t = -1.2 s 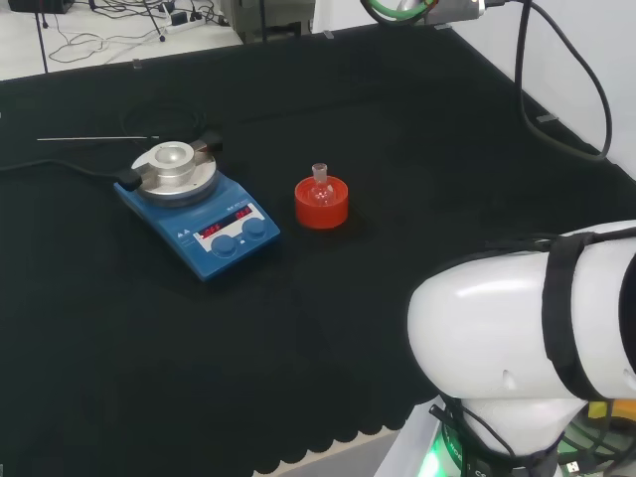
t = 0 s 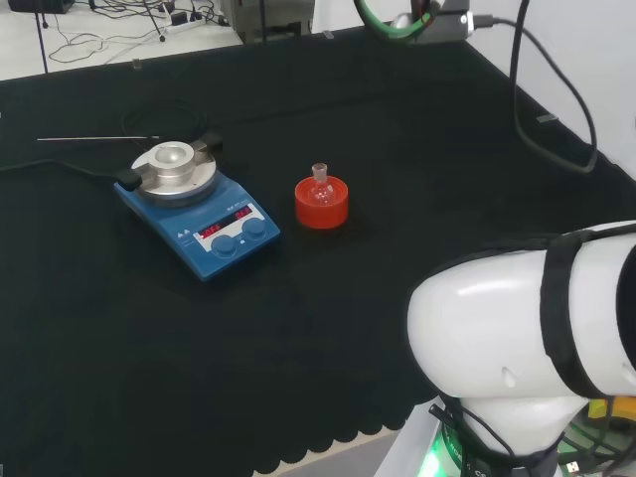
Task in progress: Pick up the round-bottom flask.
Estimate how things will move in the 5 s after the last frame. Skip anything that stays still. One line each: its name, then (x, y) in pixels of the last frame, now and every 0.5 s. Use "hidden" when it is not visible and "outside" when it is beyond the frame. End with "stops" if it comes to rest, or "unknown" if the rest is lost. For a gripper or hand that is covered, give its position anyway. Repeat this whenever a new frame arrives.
robot's hand: outside (347, 6) (364, 65) (366, 109) (361, 119) (350, 145) (338, 159) (333, 165) (332, 168) (325, 177) (322, 178)

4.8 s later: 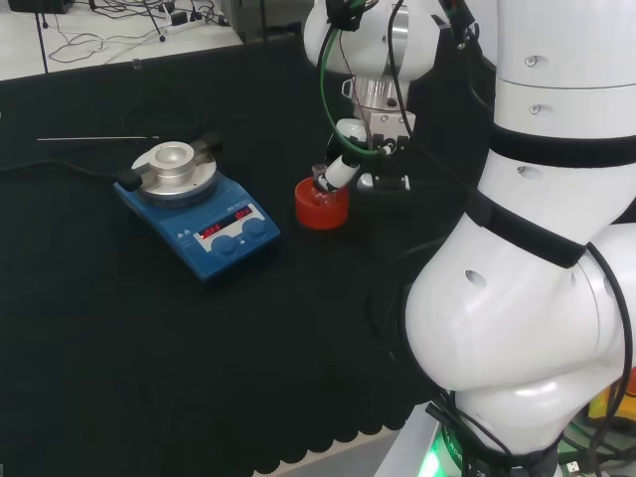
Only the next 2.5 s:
round-bottom glass flask: (321, 187) (321, 187) (321, 187) (320, 179) (320, 171) (319, 163)
robot's hand: (327, 177) (318, 177) (320, 176) (317, 175) (320, 176) (318, 156)

